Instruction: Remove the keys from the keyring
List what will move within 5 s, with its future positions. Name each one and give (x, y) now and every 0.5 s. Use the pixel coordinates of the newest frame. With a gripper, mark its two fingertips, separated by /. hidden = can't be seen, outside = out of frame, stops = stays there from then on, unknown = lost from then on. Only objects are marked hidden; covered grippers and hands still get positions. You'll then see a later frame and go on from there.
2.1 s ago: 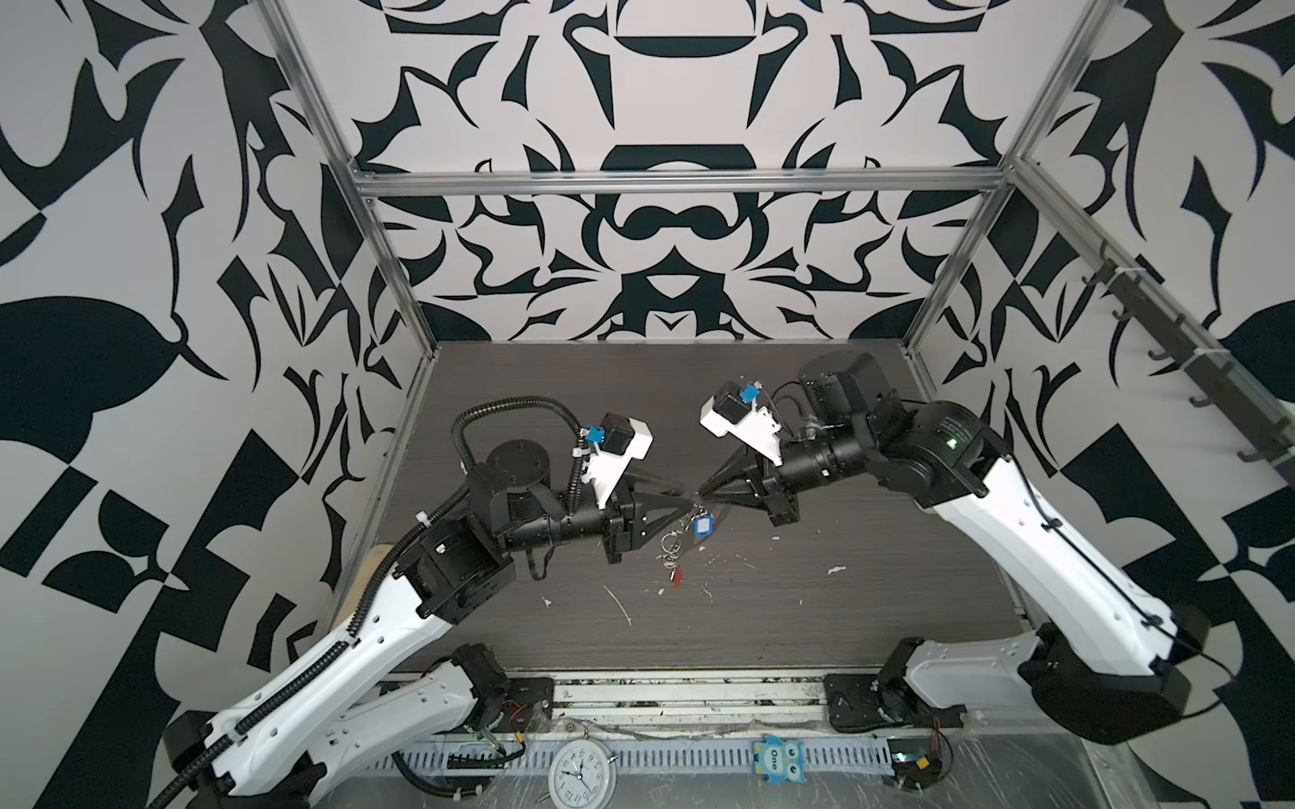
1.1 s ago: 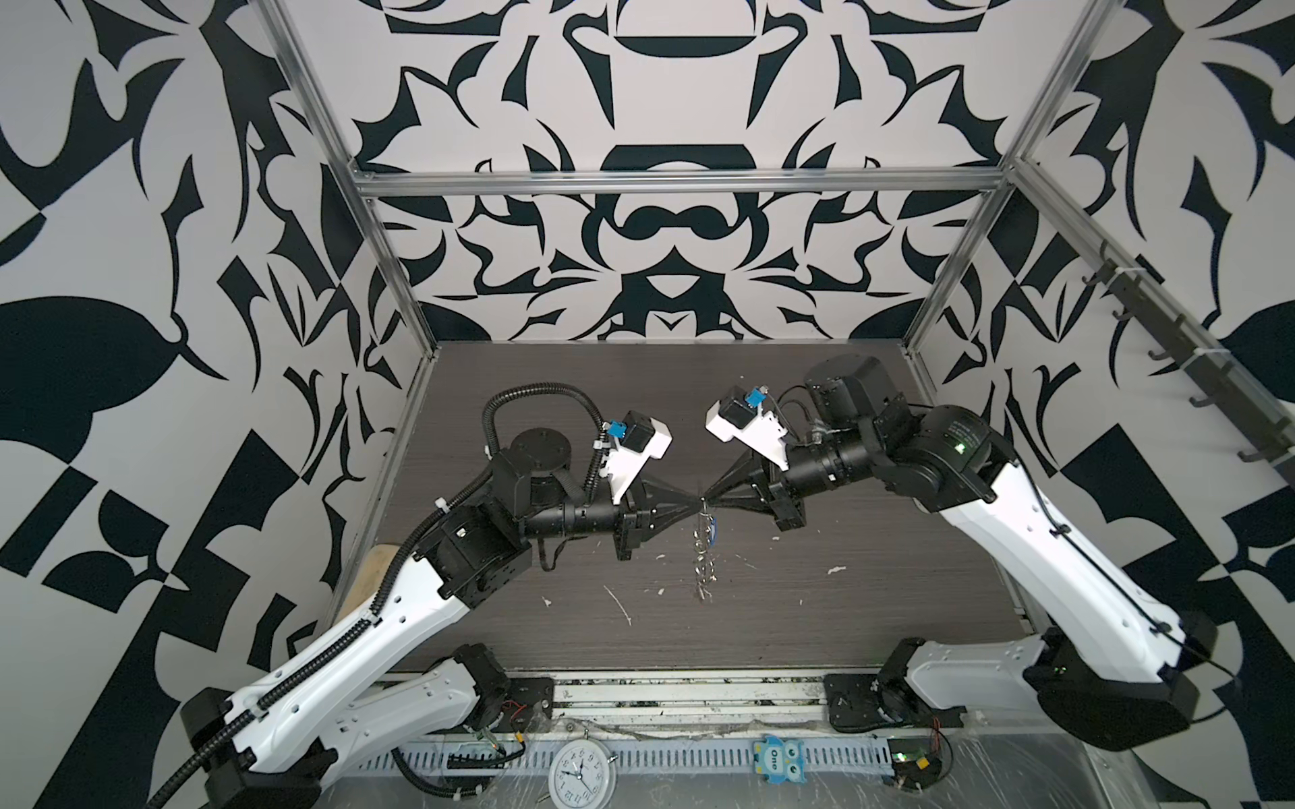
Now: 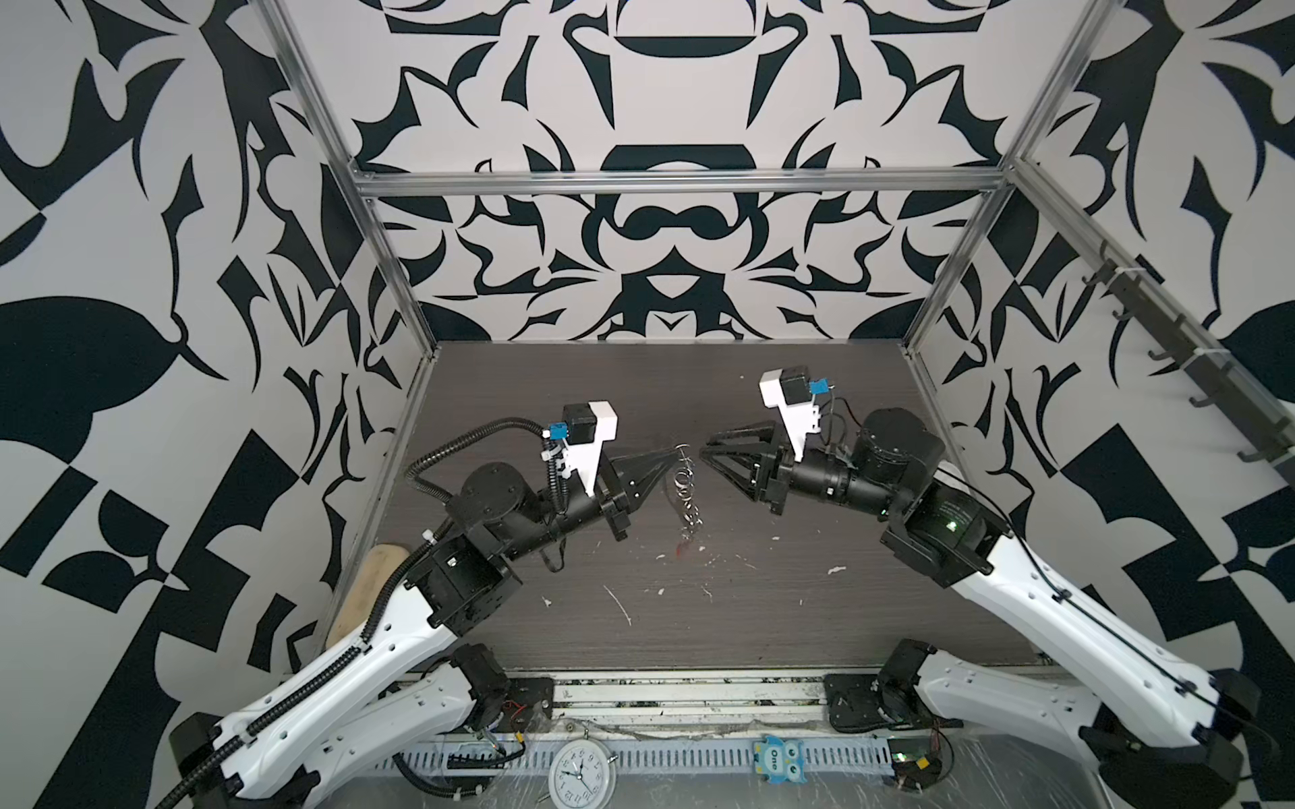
keyring with keys and blue and red tags: (686, 496) (688, 502) (688, 499) (688, 497) (685, 510) (687, 520) (693, 521) (689, 518) (684, 511) stops
robot's left gripper: (676, 453)/(676, 453) (676, 454)/(677, 454) (677, 455)/(677, 455) (657, 452)/(671, 472) (676, 471)/(685, 488) (678, 465)/(685, 478) (693, 482)/(694, 483) (687, 479)/(687, 479) (679, 462)/(679, 462) stops
robot's right gripper: (701, 452)/(707, 440) (693, 460)/(697, 446) (686, 455)/(687, 454) (690, 463)/(690, 463) (696, 466)/(696, 465) (698, 482)/(698, 482) (700, 486)/(700, 486) (697, 482)/(699, 467) (698, 472)/(702, 455) (690, 456)/(694, 440) (686, 457)/(686, 446)

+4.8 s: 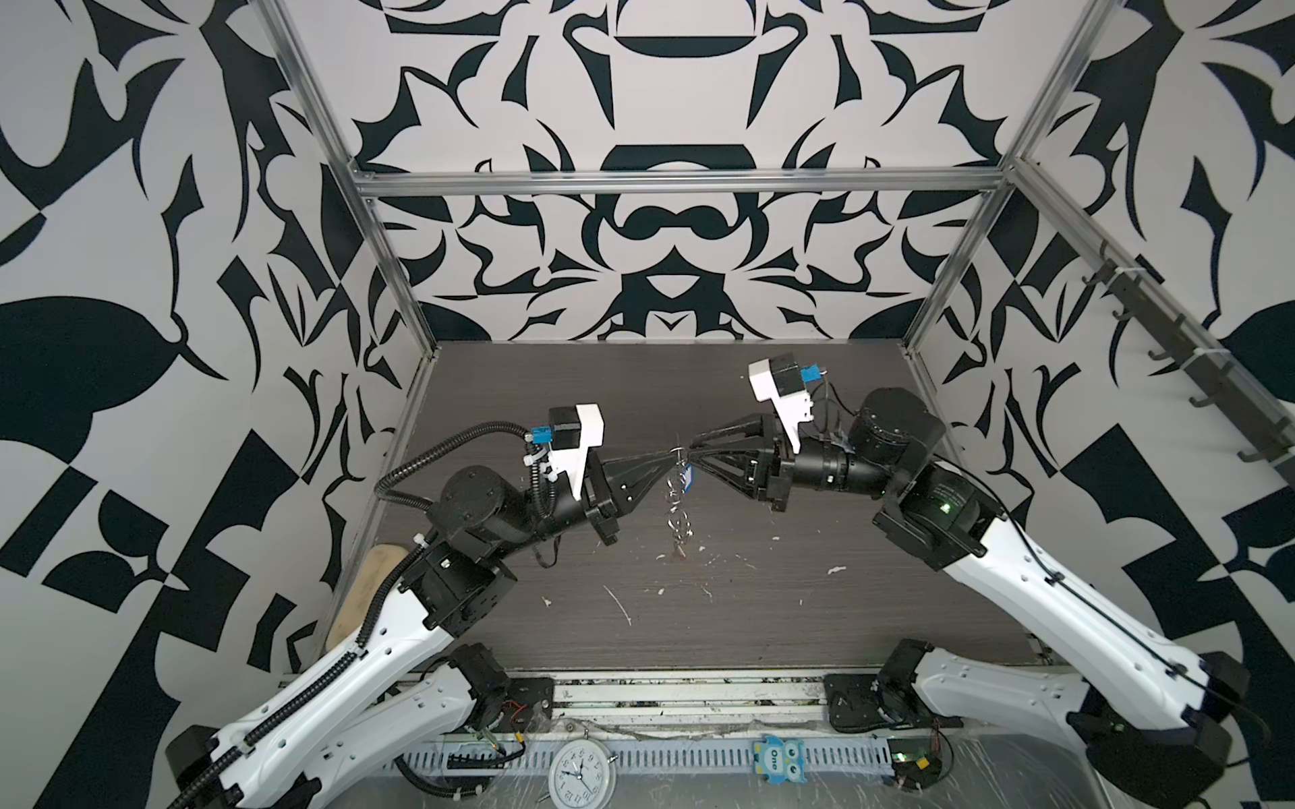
robot's right gripper: (689, 456)/(690, 443) (684, 454)/(684, 450) (700, 456)/(702, 444) (695, 471)/(700, 450) (686, 474)/(692, 454) (684, 473)/(687, 459) (683, 469)/(683, 469) (694, 462)/(694, 462) stops

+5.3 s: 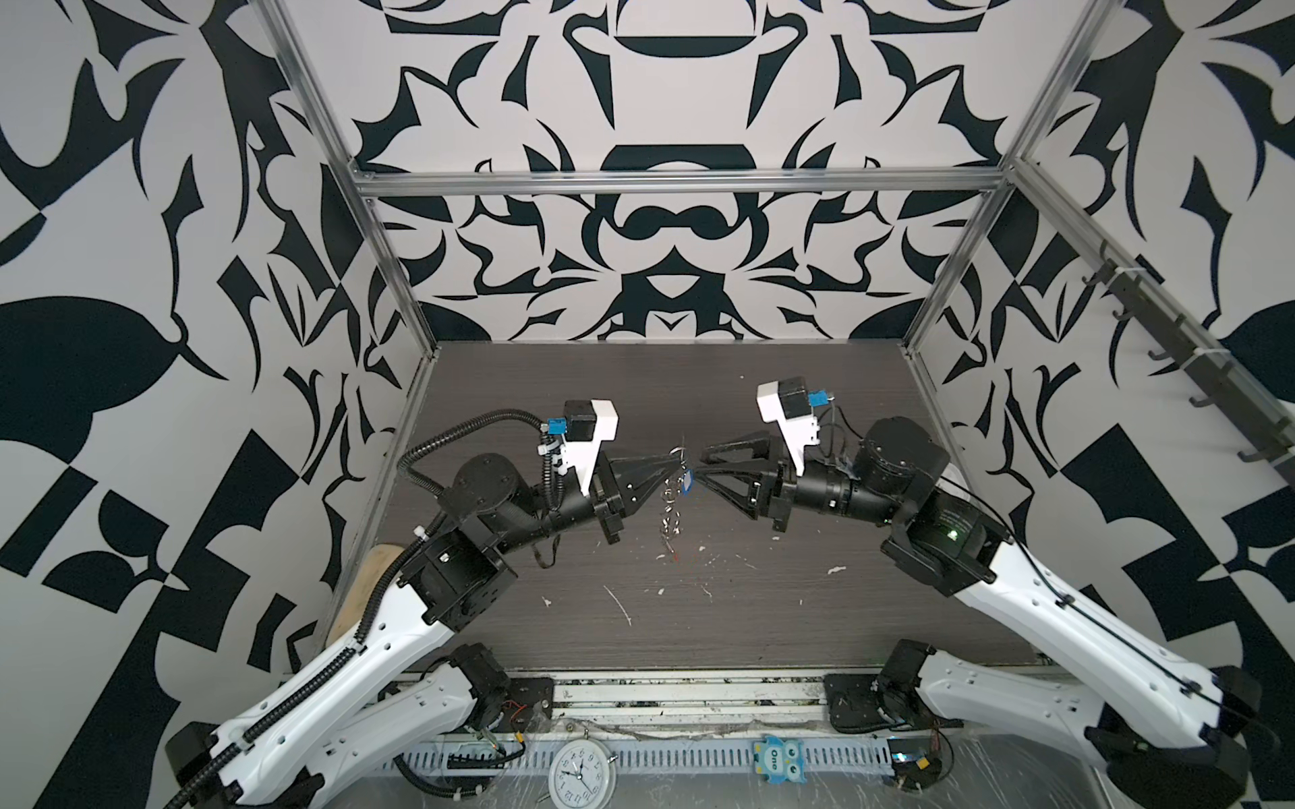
keyring with keys and blue and red tags: (676, 500) (674, 500) (674, 501) (675, 500) (682, 501) (680, 500) (681, 501) (685, 509) (690, 517) (697, 521) (702, 521)
robot's left gripper: (678, 459)/(678, 459) (676, 463)/(676, 463) (677, 467)/(677, 467) (677, 467)/(677, 467) (670, 467)/(670, 467) (668, 469)/(668, 469) (668, 467)/(668, 467) (670, 473)/(670, 473) (690, 491)/(690, 492) (703, 496)/(703, 496) (708, 495)/(708, 495)
robot's right gripper: (695, 470)/(700, 454) (696, 493)/(703, 470) (685, 503)/(689, 481) (682, 492)/(682, 490) (692, 484)/(692, 483) (695, 479)/(696, 477) (696, 472)/(696, 470) (698, 472)/(698, 470) (703, 476)/(703, 473) stops

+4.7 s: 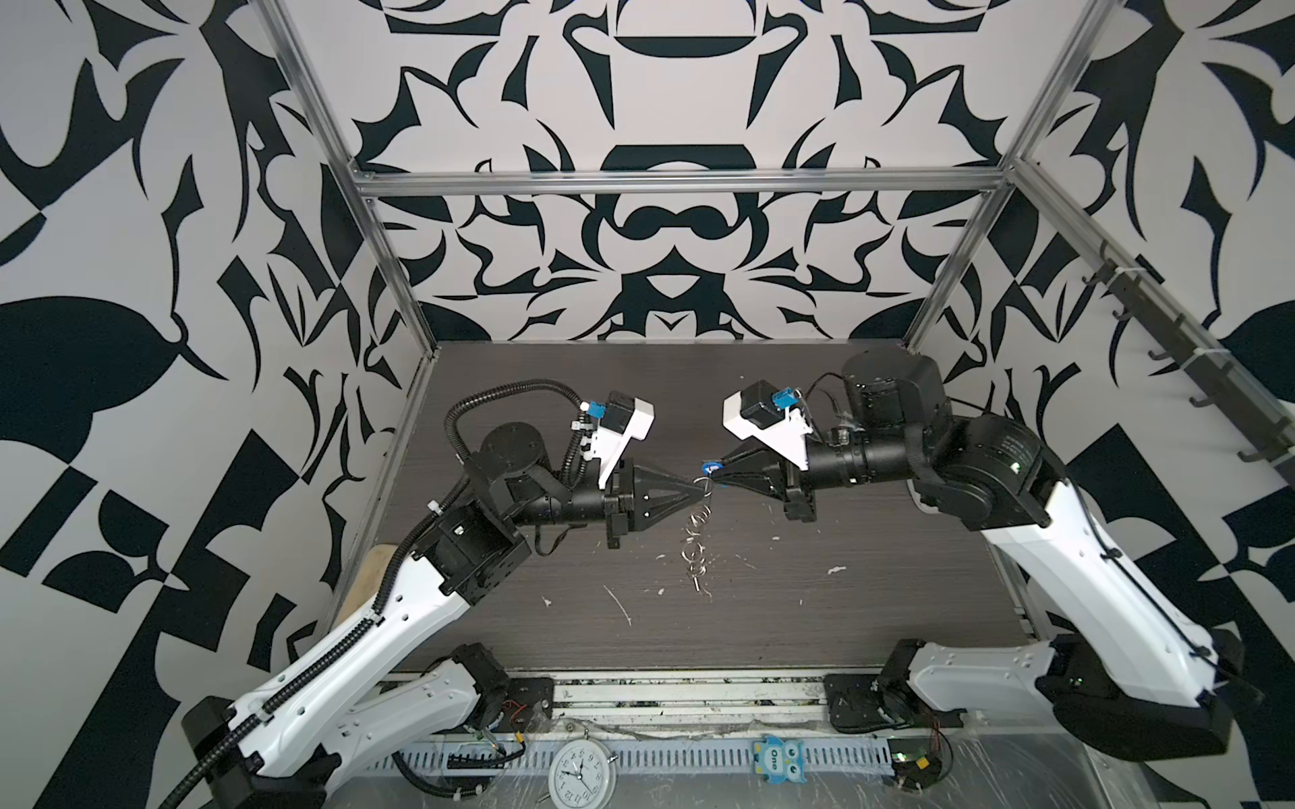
keyring with keys and blue and red tags: (700, 522) (704, 520) (706, 524) (714, 528) (698, 542) (689, 521) (680, 511) (677, 508) (685, 512) (689, 518) (702, 519)
robot's left gripper: (705, 495)/(705, 496) (708, 495)/(708, 495) (711, 499)/(711, 499) (715, 507)/(715, 508) (713, 509)/(713, 509) (686, 485)/(686, 485) (683, 479)/(683, 479) (682, 476)/(682, 477) (677, 483)/(677, 483) (682, 486)/(682, 486) (703, 488)/(703, 488)
robot's right gripper: (709, 476)/(709, 474) (713, 476)/(713, 473) (717, 480)/(717, 478) (712, 469)/(712, 456) (697, 468)/(699, 444) (708, 481)/(716, 458) (696, 512)/(701, 481) (687, 505)/(687, 503) (702, 490)/(702, 489) (702, 475)/(703, 474) (709, 469)/(709, 469)

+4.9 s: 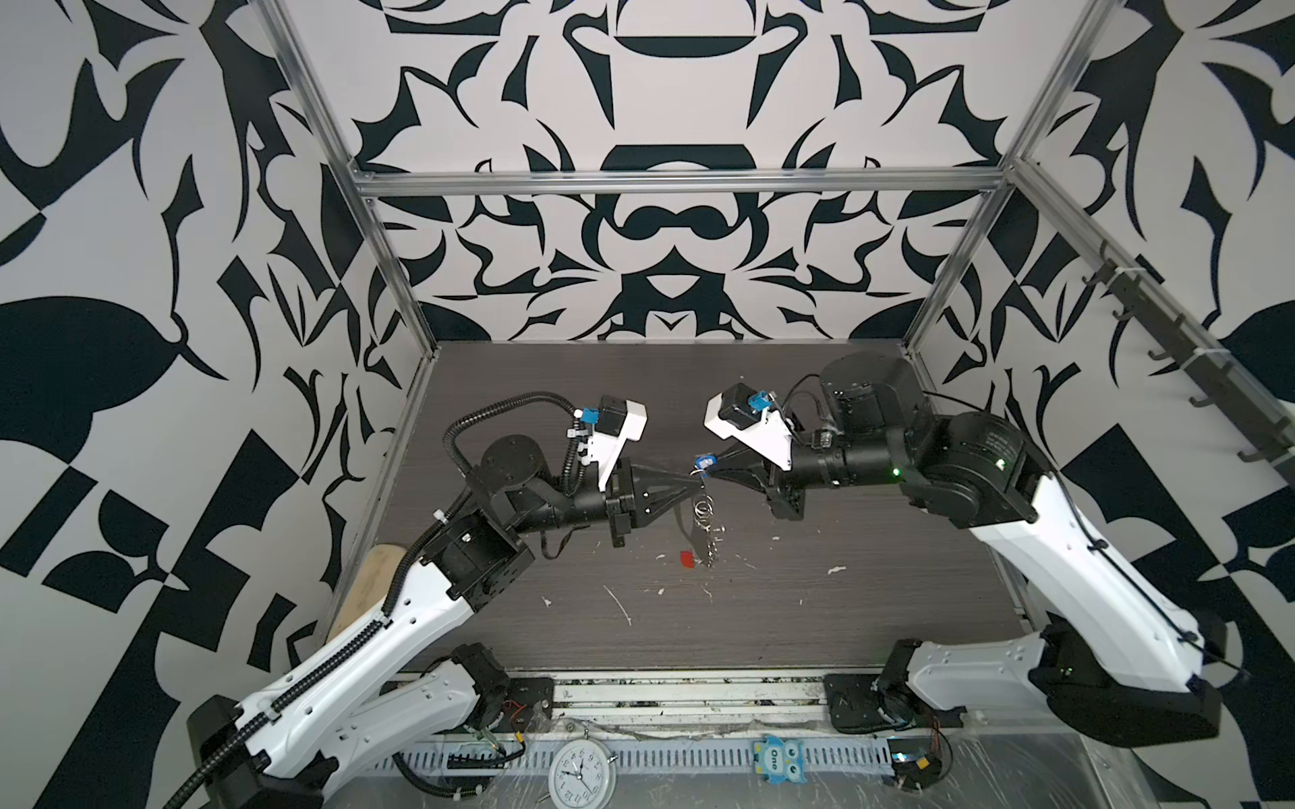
keyring with keys and blue and red tags: (700, 518) (708, 524) (702, 524) (698, 544) (686, 534) (674, 540) stops
robot's left gripper: (702, 488)/(702, 488) (704, 490)/(704, 490) (705, 497)/(705, 497) (700, 501)/(700, 501) (689, 498)/(689, 498) (680, 505)/(680, 506) stops
robot's right gripper: (707, 470)/(707, 469) (709, 474)/(709, 471) (700, 475)/(704, 452) (669, 479)/(673, 453) (698, 459)/(705, 433) (697, 509)/(699, 489) (688, 518)/(688, 507) stops

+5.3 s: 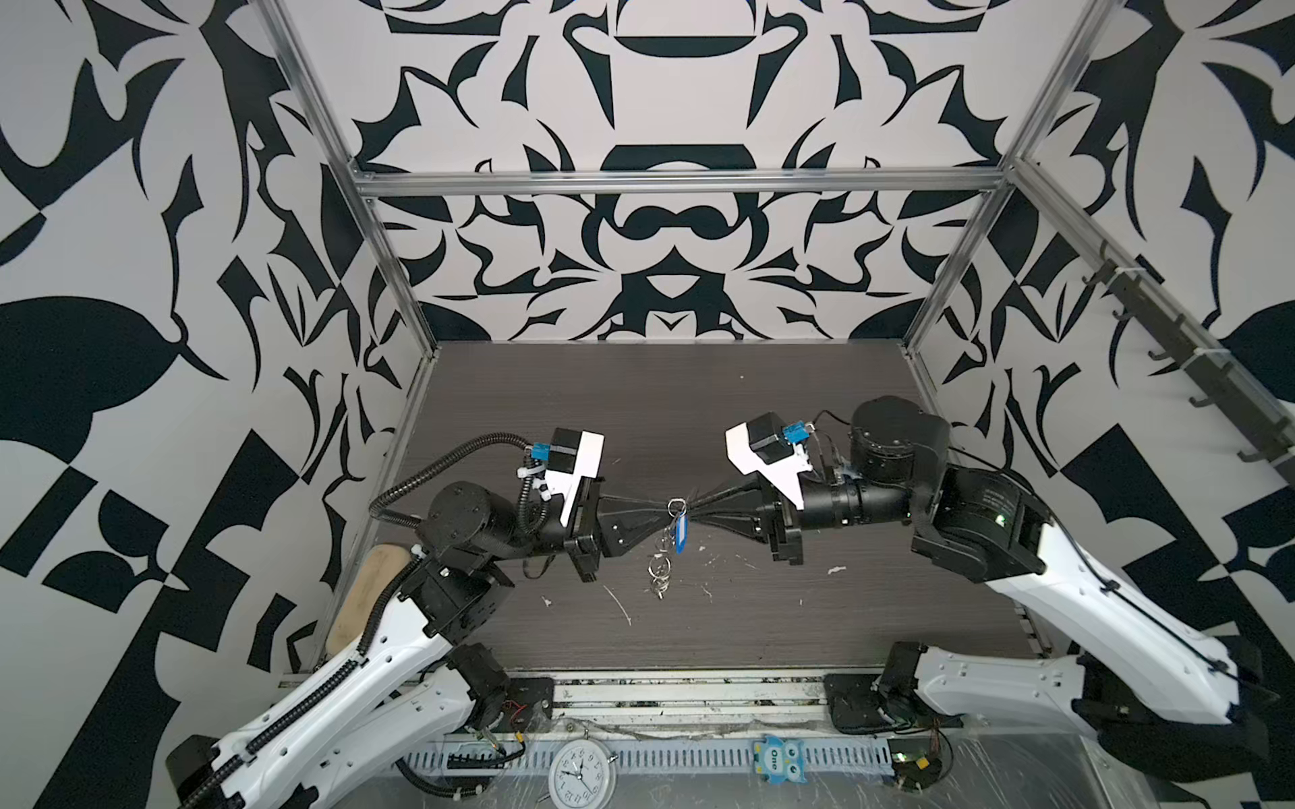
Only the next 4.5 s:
robot's right gripper: (688, 516)/(688, 510) (690, 513)/(689, 507) (685, 509)/(685, 503) (682, 513)/(682, 503) (681, 509)/(681, 509) (675, 496)/(675, 489) (659, 480)/(663, 466) (700, 502)/(701, 487) (687, 526)/(687, 514) (680, 525)/(680, 516)

